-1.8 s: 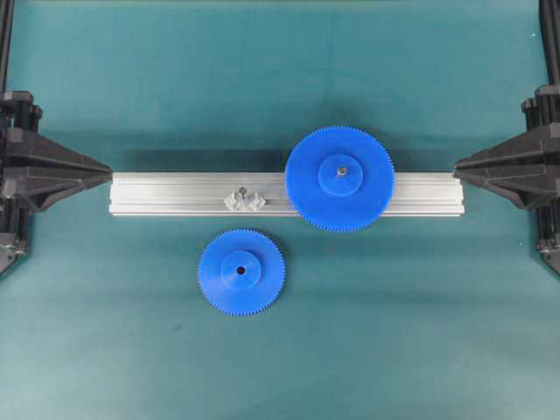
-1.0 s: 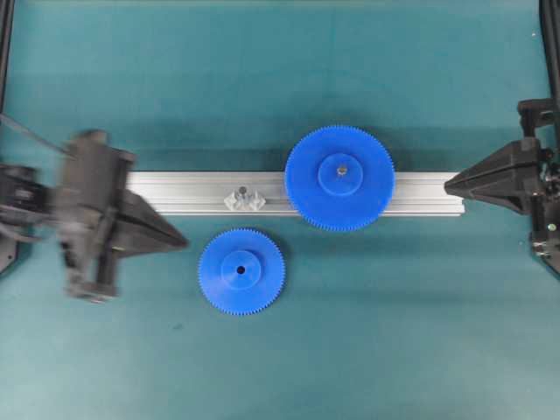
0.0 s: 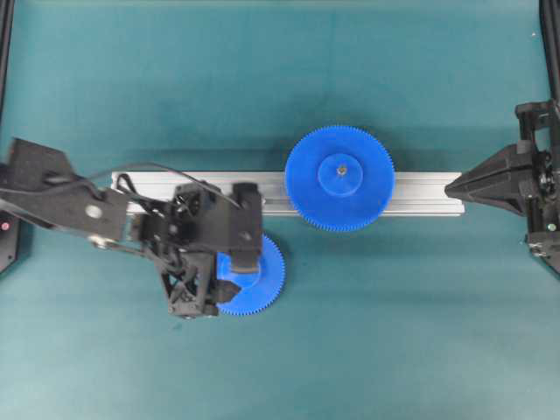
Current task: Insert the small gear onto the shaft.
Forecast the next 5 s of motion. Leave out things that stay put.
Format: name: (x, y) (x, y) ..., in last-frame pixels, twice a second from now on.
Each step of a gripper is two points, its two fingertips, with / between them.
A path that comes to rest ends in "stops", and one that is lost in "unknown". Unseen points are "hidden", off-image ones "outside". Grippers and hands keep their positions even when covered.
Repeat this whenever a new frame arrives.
small blue gear: (242, 272) (242, 272) (240, 272) (241, 270) (242, 269) (242, 269) (237, 267) (227, 252) (221, 220) (235, 201) (242, 196)
robot's left gripper: (251, 237)/(248, 295) (255, 243)/(253, 300) (254, 245)/(253, 300) (254, 233)/(255, 288) (254, 234)/(255, 289) (255, 241)/(257, 287) (237, 243)/(239, 286) (240, 232)/(239, 279) (234, 186)/(229, 236) (249, 169)/(241, 218) (263, 161)/(258, 208)
robot's right gripper: (454, 183)/(454, 182) (458, 183)/(458, 182) (461, 183)/(461, 182) (463, 183)/(463, 182) (463, 183)/(463, 182) (463, 183)/(463, 182) (463, 182)/(463, 181) (470, 180)/(470, 180) (470, 182)/(470, 181) stops

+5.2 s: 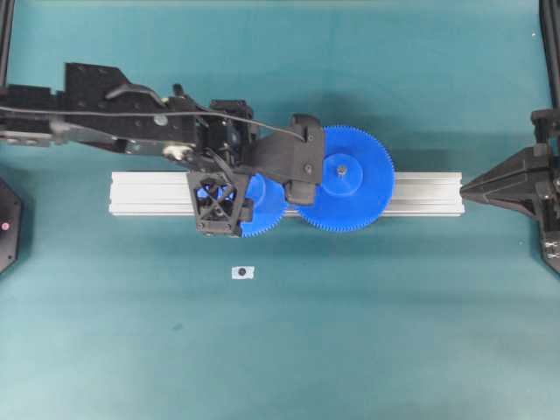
small blue gear: (244, 193) (245, 192) (245, 192) (244, 192) (244, 188) (243, 181) (248, 187) (246, 191) stops
robot's left gripper: (263, 166)/(257, 212) (263, 164)/(258, 209) (249, 160)/(245, 205) (246, 157)/(243, 202) (255, 154)/(253, 200) (255, 156)/(256, 201) (259, 169)/(258, 216) (243, 169)/(244, 216) (251, 169)/(252, 215) (255, 168)/(256, 215) (260, 163)/(260, 218)

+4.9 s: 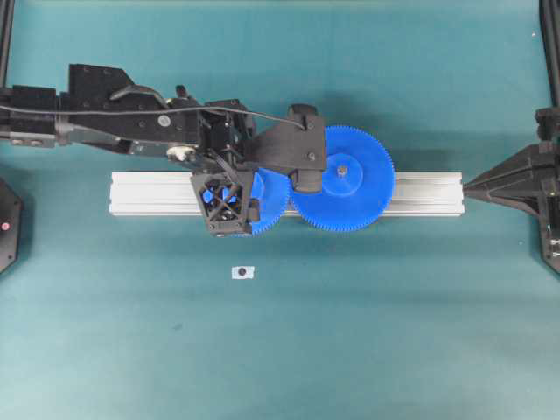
robot's left gripper: (260, 163)/(260, 218) (276, 156)/(277, 212) (260, 135)/(262, 195) (250, 159)/(249, 191) (254, 177)/(253, 205) (252, 180)/(251, 208) (240, 151)/(240, 183) (195, 156)/(196, 190) (167, 169)/(166, 208) stops
robot's right gripper: (472, 182)/(472, 182) (472, 182)/(472, 182) (472, 182)/(472, 182) (472, 183)/(472, 182) (473, 182)/(473, 182) (474, 182)/(474, 181) (474, 182)/(474, 181) (484, 179)/(484, 178) stops

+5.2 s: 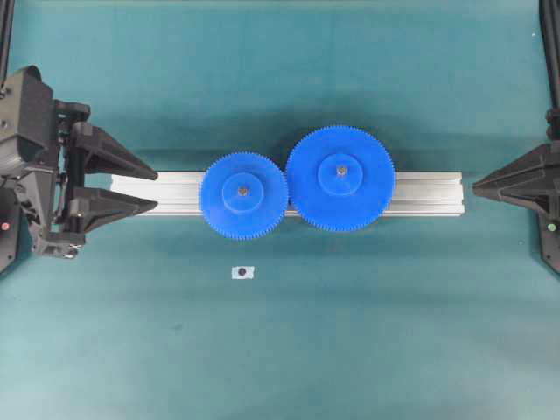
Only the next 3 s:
robot's right gripper: (483, 181)/(483, 180) (483, 181)/(482, 181) (486, 171)/(486, 171) (489, 154)/(489, 152) stops

